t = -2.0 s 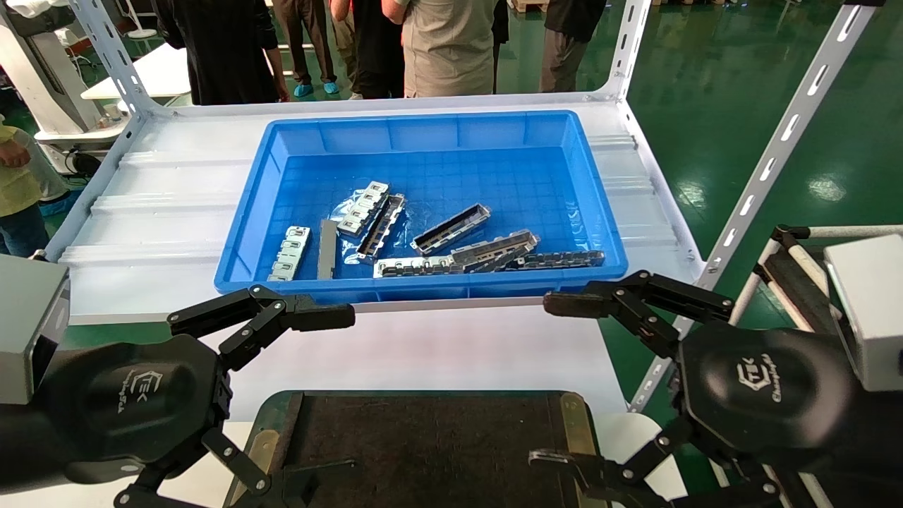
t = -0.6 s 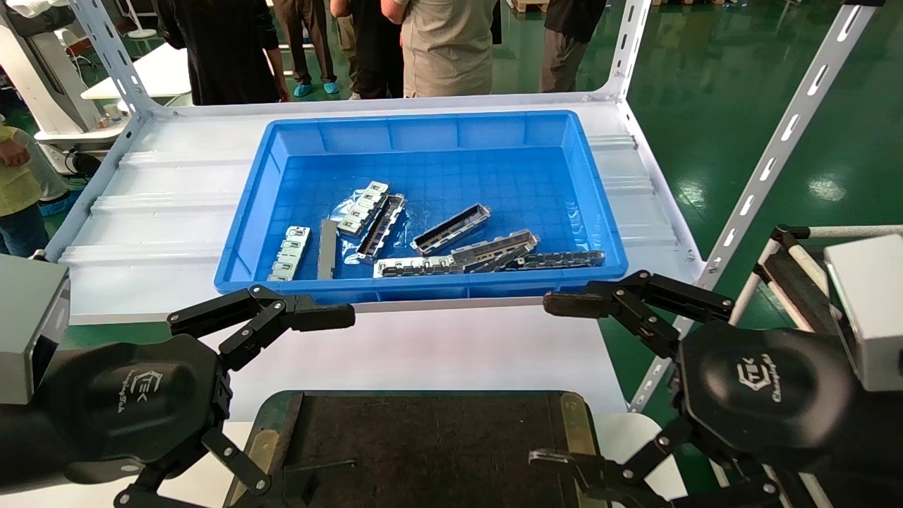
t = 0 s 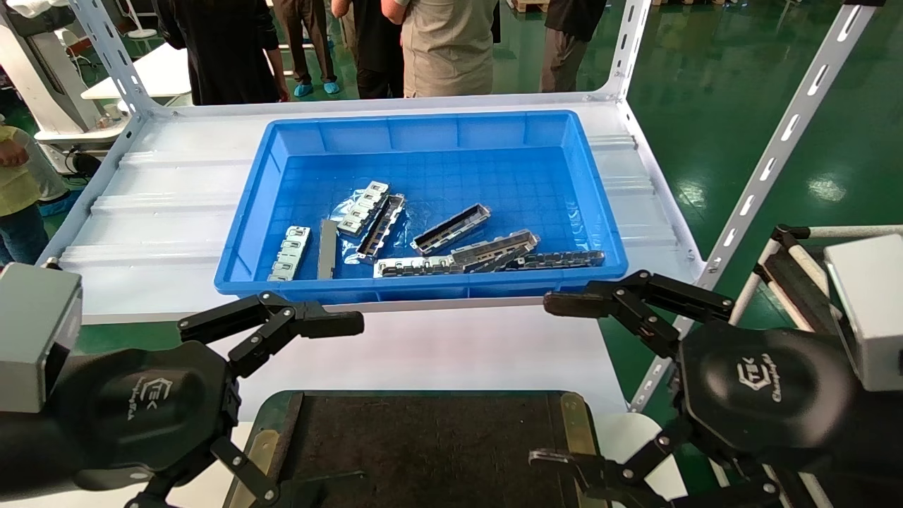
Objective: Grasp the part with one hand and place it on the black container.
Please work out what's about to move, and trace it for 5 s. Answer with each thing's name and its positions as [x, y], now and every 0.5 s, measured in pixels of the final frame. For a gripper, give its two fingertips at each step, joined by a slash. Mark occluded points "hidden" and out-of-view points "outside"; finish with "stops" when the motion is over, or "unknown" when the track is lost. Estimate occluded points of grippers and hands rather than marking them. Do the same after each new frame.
silver metal channel part: [451, 229] [451, 229] [451, 229] [451, 229] [451, 229] [451, 229] [451, 229] [451, 228] [446, 227] [446, 217] [468, 190]
robot's left gripper: [345, 456]/[344, 332] [386, 388]/[370, 290] [418, 292]/[387, 229] [448, 240]/[411, 194] [468, 228]/[431, 190] [472, 227]/[434, 194] [466, 231]/[428, 201] [460, 233]/[427, 210] [452, 230]/[434, 219] [450, 219]/[440, 213] [469, 187]/[459, 181]
robot's right gripper: [543, 459]/[544, 300] [543, 459]/[544, 300] [543, 459]/[544, 300] [543, 459]/[544, 300] [543, 459]/[544, 300] [543, 459]/[544, 300] [542, 457]/[542, 301] [531, 440]/[533, 311] [516, 402]/[518, 338] [512, 376]/[513, 360] [512, 372]/[513, 364]

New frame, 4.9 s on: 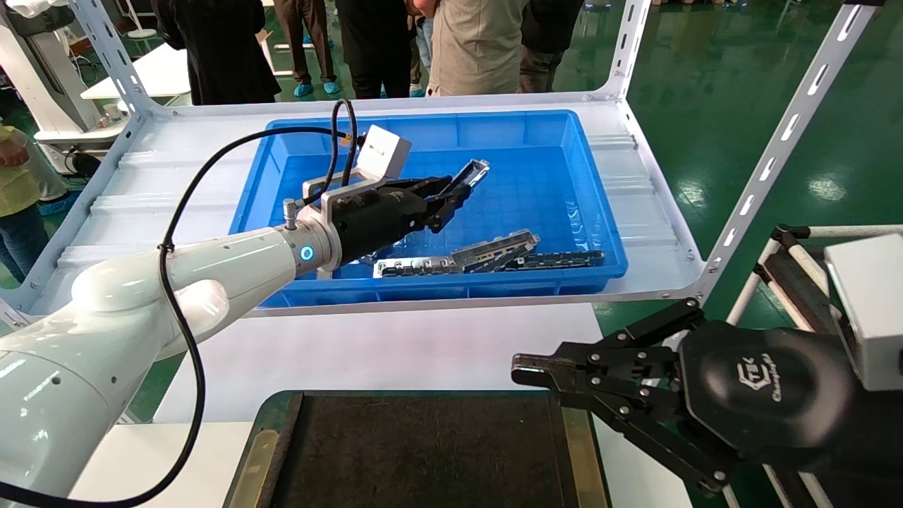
silver metal channel part: [457, 189] [511, 196] [540, 290] [553, 442] [517, 449] [488, 443] [477, 438] [467, 437] [461, 441] stops
robot's left gripper: [463, 193]/[453, 187] [507, 185]/[497, 177] [536, 286]/[528, 271] [542, 434]/[532, 418] [520, 463]/[509, 454] [495, 443]/[484, 440] [482, 434]/[472, 434] [472, 433]/[462, 434] [465, 438]/[454, 439] stops

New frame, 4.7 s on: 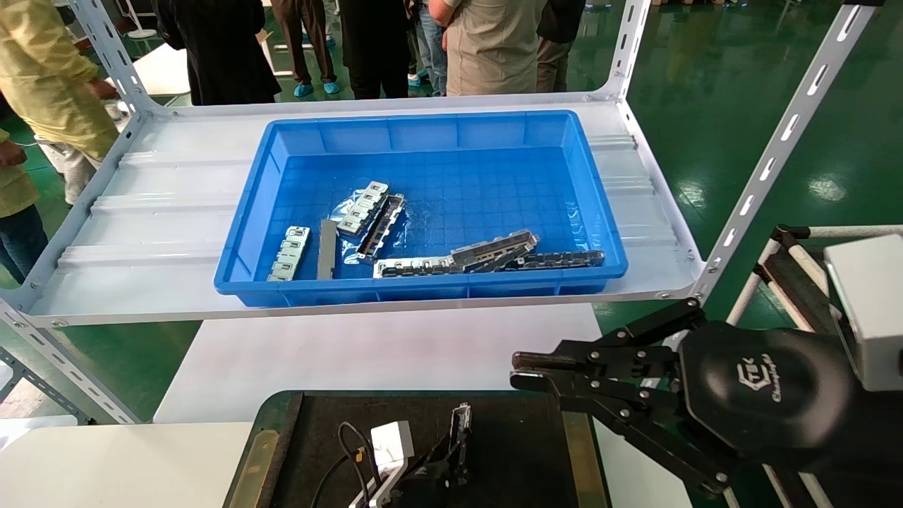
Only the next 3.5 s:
robot's left gripper: [461, 442]/[450, 443] [469, 435]/[450, 438] [483, 425]/[447, 427] [493, 440]/[448, 434] [482, 465]/[436, 446] outside/[444, 486] outside outside
robot's right gripper: [512, 373]/[513, 364] [513, 388]/[515, 349] [523, 424]/[526, 322] [539, 452]/[540, 304] [543, 459]/[543, 300] stops

